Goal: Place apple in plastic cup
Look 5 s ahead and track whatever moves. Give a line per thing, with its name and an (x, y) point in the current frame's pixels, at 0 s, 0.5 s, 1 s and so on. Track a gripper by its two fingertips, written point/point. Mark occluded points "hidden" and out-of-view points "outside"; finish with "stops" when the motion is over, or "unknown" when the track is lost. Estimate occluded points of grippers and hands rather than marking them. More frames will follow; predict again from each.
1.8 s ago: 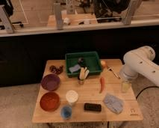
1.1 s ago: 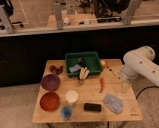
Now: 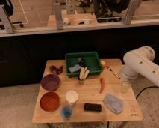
robot's right gripper: (123, 92)/(118, 74) (121, 90)/(117, 72) (114, 75)/(110, 59) (113, 73)/(110, 58) (113, 74)/(110, 58) (109, 72)/(107, 57) (107, 71)/(105, 57) (107, 71)/(105, 58) (106, 69)/(103, 56) (105, 61)/(102, 47) (105, 59)/(102, 46)

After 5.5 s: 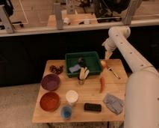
red and yellow apple: (103, 64) (103, 64) (103, 64) (103, 64) (103, 64) (103, 64) (106, 63) (109, 62) (108, 64) (108, 66) (104, 76)
robot's right gripper: (106, 60)/(102, 46) (107, 64)/(103, 51) (106, 70)/(103, 57) (105, 72)/(102, 60) (104, 72)/(102, 61) (103, 68)/(102, 64) (106, 65)/(105, 61) (111, 64)/(110, 60) (111, 64)/(110, 60) (109, 66)/(107, 62) (104, 77)/(101, 72)

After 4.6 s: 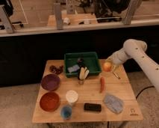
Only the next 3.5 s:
red and yellow apple: (108, 67) (103, 78) (98, 89) (89, 95) (80, 100) (75, 105) (71, 110) (67, 112)
robot's right gripper: (108, 67)/(106, 63) (102, 79)/(99, 74) (97, 89)/(92, 85) (92, 92)/(87, 89) (80, 98)/(74, 98) (74, 103)/(69, 104) (70, 109)/(65, 110) (67, 111)/(60, 113)

